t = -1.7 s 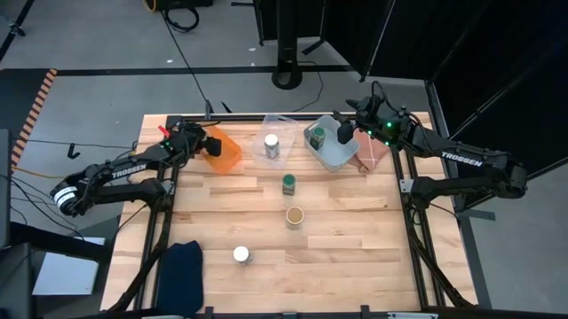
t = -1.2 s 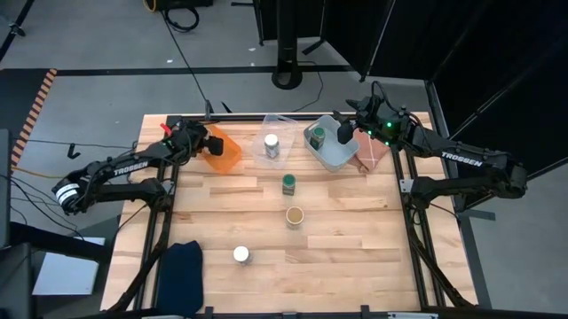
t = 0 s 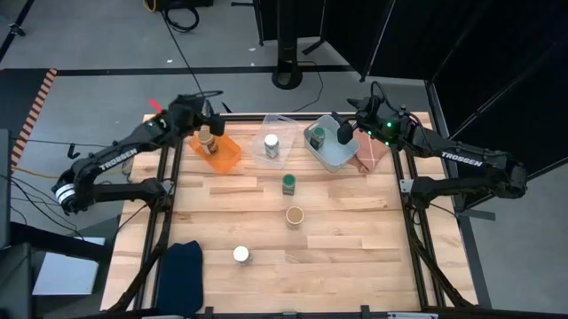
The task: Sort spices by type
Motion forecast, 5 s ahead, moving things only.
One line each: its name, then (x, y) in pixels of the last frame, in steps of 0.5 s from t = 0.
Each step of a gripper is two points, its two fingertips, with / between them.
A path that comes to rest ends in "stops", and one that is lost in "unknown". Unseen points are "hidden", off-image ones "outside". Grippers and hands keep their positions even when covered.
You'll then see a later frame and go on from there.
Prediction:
robot's left gripper: (202, 108)/(219, 114) (225, 107)/(235, 123) (241, 144)/(246, 166) (244, 146)/(249, 167) (243, 145)/(249, 166) (242, 145)/(249, 166) (242, 145)/(249, 166) (242, 145)/(249, 166) (242, 145)/(249, 165) (241, 146)/(248, 166) (242, 152)/(248, 172)
robot's right gripper: (333, 113)/(347, 101) (331, 115)/(345, 102) (317, 142)/(326, 124) (293, 167)/(299, 148) (285, 183)/(290, 164) (284, 186)/(288, 168) (283, 188)/(287, 170) (284, 189)/(288, 170) (283, 188)/(287, 169) (281, 209)/(281, 188) (281, 216)/(281, 195)

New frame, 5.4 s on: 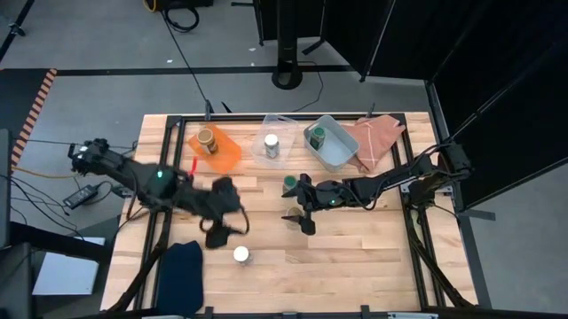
spice jar with white lid: (242, 256) (242, 256) (242, 256) (243, 255) (243, 254) (243, 247) (243, 201) (249, 153) (265, 142) (278, 146) (279, 144)
robot's left gripper: (244, 208)/(243, 231) (246, 233)/(247, 258) (246, 243)/(248, 264) (246, 242)/(248, 263) (247, 247)/(250, 263) (248, 243)/(252, 256) (245, 200)/(251, 210) (248, 134)/(257, 141) (270, 138)/(277, 145) (280, 144)/(287, 152) (278, 140)/(285, 147)
robot's right gripper: (282, 217)/(282, 197) (283, 218)/(283, 198) (285, 216)/(285, 196) (286, 214)/(286, 194) (286, 214)/(286, 194) (285, 212)/(286, 193) (280, 209)/(282, 190) (278, 201)/(281, 182) stops

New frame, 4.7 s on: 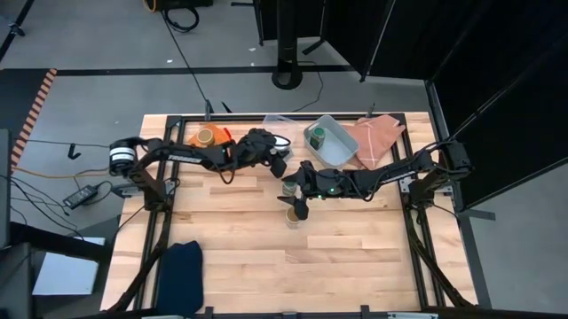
robot's left gripper: (282, 144)/(288, 152) (276, 137)/(284, 145) (277, 135)/(284, 142) (278, 142)/(285, 149) (274, 147)/(281, 153) (273, 147)/(281, 154) (275, 146)/(285, 155) (280, 131)/(290, 142) (285, 96)/(295, 112) (239, 62)/(253, 84) (229, 122)/(232, 144)
robot's right gripper: (278, 198)/(282, 180) (278, 198)/(282, 180) (278, 197)/(282, 181) (278, 197)/(282, 181) (278, 198)/(282, 182) (278, 199)/(282, 182) (278, 199)/(282, 182) (278, 200)/(282, 181) (281, 193)/(287, 175) (285, 191)/(292, 173) (282, 188)/(289, 170)

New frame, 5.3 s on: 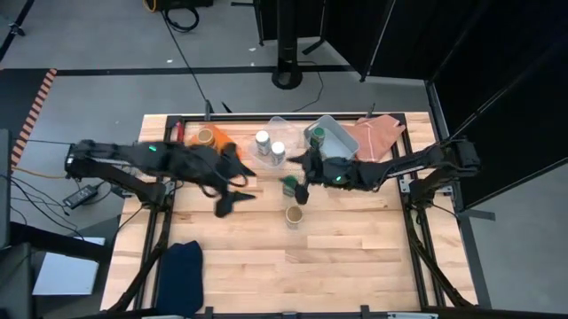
spice jar with tan lid: (294, 217) (294, 217) (294, 217) (294, 217) (294, 217) (294, 217) (294, 217) (294, 216) (294, 215) (292, 206) (268, 178)
robot's left gripper: (256, 173)/(255, 194) (281, 190)/(280, 208) (297, 209)/(296, 227) (299, 202)/(301, 219) (302, 200)/(305, 220) (300, 199)/(304, 221) (299, 201)/(303, 223) (299, 202)/(302, 223) (299, 205)/(302, 220) (297, 196)/(302, 211) (279, 173)/(285, 187)
robot's right gripper: (280, 178)/(287, 159) (302, 143)/(313, 125) (302, 150)/(313, 131) (301, 151)/(312, 133) (303, 153)/(313, 134) (303, 150)/(314, 132) (304, 150)/(314, 131) (304, 151)/(315, 132) (305, 150)/(316, 131) (306, 145)/(317, 127) (307, 141)/(319, 125)

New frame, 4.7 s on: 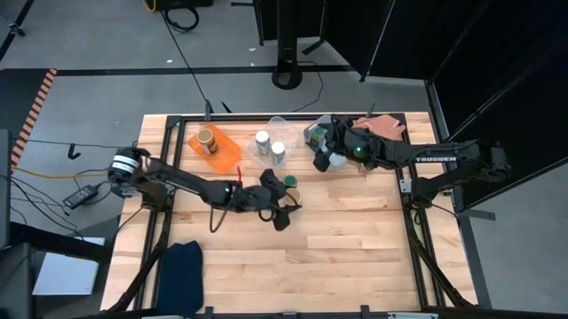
spice jar with tan lid: (291, 200) (253, 163) (211, 147) (208, 152) (210, 153) (215, 155) stops
robot's left gripper: (295, 189)/(300, 203) (255, 152)/(264, 165) (205, 138)/(221, 143) (201, 145)/(217, 147) (204, 147)/(219, 148) (213, 148)/(228, 152) (214, 148)/(230, 152) (213, 145)/(229, 150) (220, 130)/(237, 139) (225, 106)/(243, 117) (225, 106)/(243, 117)
robot's right gripper: (307, 142)/(318, 125) (307, 141)/(320, 124) (307, 140)/(320, 124) (308, 137)/(321, 122) (308, 136)/(322, 122) (308, 136)/(322, 122) (307, 139)/(320, 124) (305, 144)/(318, 128) (301, 158)/(311, 140) (287, 189)/(294, 169) (283, 191)/(290, 173)

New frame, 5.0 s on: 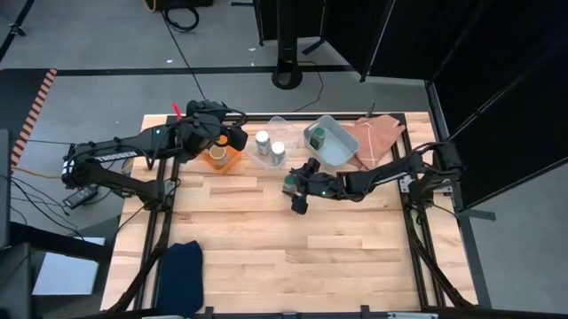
spice jar with green lid: (289, 186) (290, 184) (291, 183) (300, 171) (322, 144) (323, 137) (320, 139) (327, 144) (332, 150) stops
robot's right gripper: (283, 191)/(290, 173) (283, 187)/(290, 170) (286, 185)/(290, 174) (287, 173)/(293, 164) (319, 131)/(328, 123) (324, 141)/(333, 134) (321, 148)/(330, 141) (327, 148)/(336, 142) (327, 148)/(339, 142) (323, 142)/(336, 135) (341, 105)/(355, 96)

